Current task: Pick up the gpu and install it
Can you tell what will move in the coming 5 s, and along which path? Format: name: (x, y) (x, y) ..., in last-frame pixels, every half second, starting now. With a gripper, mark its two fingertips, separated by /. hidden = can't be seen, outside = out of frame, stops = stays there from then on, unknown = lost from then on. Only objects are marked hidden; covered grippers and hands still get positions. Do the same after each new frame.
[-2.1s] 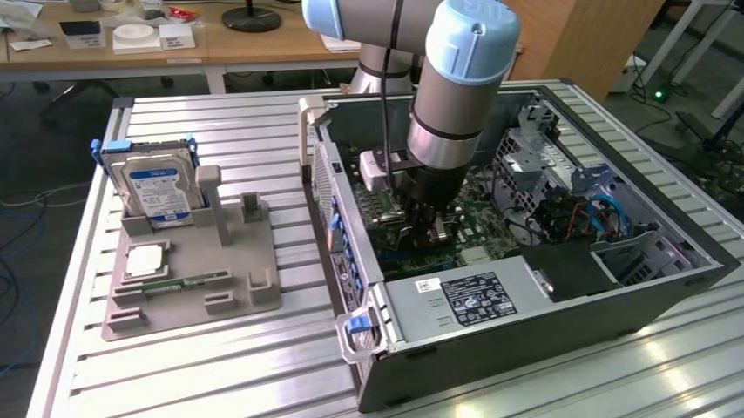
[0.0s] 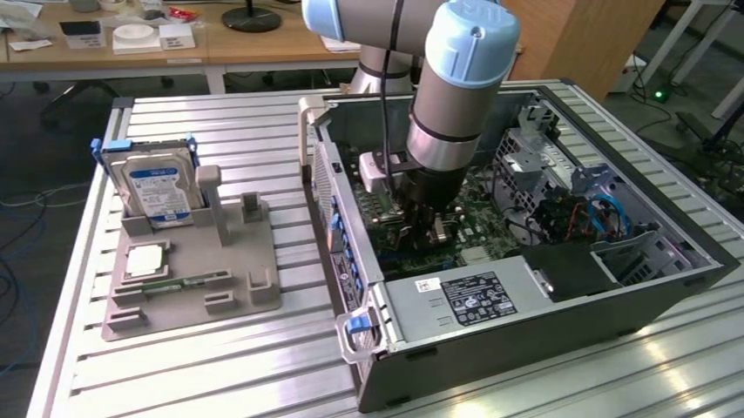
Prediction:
gripper: (408, 239)/(414, 252) (409, 238)/(414, 251) (411, 229)/(417, 243) (413, 221)/(419, 234) (414, 219)/(420, 233) (415, 222)/(419, 231) (417, 226)/(417, 226) (417, 226)/(417, 226) (417, 226)/(417, 226) (417, 226)/(417, 226) (406, 227)/(406, 228)

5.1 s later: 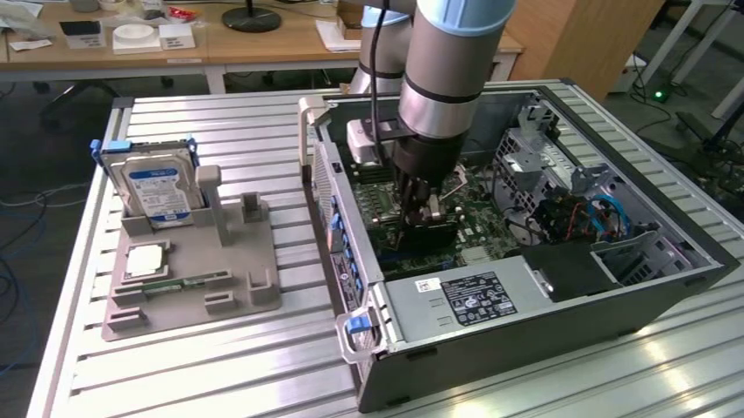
gripper: (405, 227)/(406, 228) (406, 221)/(406, 221) (405, 219)/(405, 219) (404, 216)/(404, 216) (394, 217)/(394, 218) (382, 218)/(382, 219) (376, 215)/(376, 215) (367, 216)/(367, 216) (362, 217)/(362, 218) (360, 220)/(360, 220) (365, 223)/(365, 223)

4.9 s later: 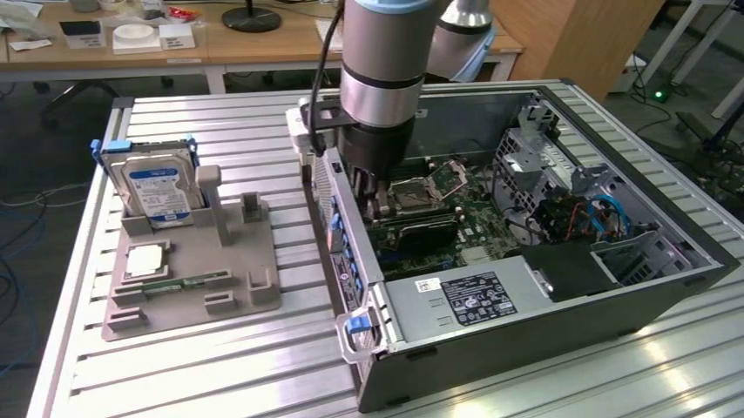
gripper: (362, 223)/(362, 223) (375, 224)/(375, 224) (376, 226)/(376, 227) (376, 227)/(376, 227) (375, 229)/(375, 229) (375, 227)/(375, 227) (376, 223)/(376, 223) (379, 222)/(379, 222) (392, 220)/(392, 220) (401, 219)/(401, 220) (405, 221)/(405, 221)

